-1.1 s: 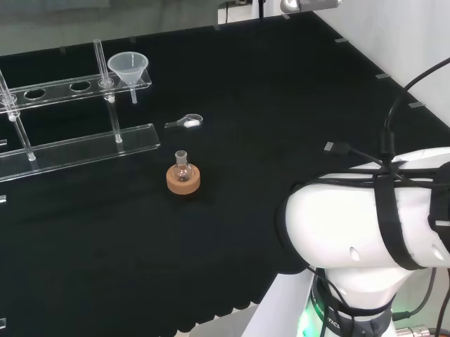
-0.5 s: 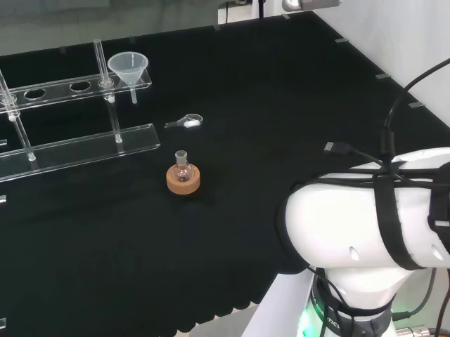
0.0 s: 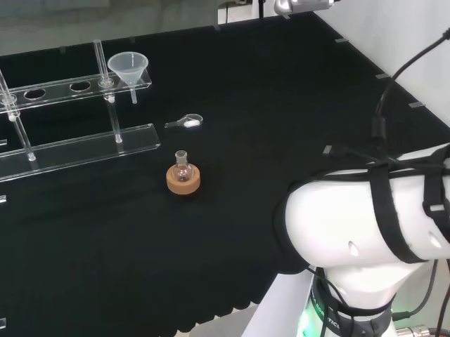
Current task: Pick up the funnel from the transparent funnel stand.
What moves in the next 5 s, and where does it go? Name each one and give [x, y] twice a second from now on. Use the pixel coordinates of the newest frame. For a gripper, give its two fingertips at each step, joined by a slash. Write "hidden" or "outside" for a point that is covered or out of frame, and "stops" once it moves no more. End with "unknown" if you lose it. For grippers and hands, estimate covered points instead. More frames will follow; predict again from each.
robot gripper: outside outside outside [156, 20]/[154, 15] [127, 41]/[123, 36] [115, 57]/[110, 51] [109, 69]/[104, 62] [110, 78]/[106, 71] [116, 84]/[112, 77] [118, 86]/[113, 79] [117, 89]/[113, 82]

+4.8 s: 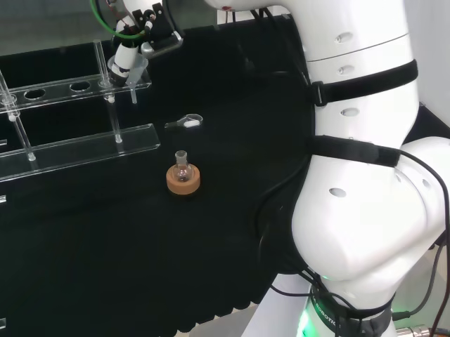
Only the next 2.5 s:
translucent plastic funnel: [129, 70] [129, 70] [129, 70] [129, 70] [129, 69] [126, 41]
robot gripper: [116, 88]/[112, 81] [120, 90]/[115, 83] [123, 89]/[121, 85] [122, 88]/[121, 85] [122, 86]/[120, 84] [121, 65]/[120, 62]

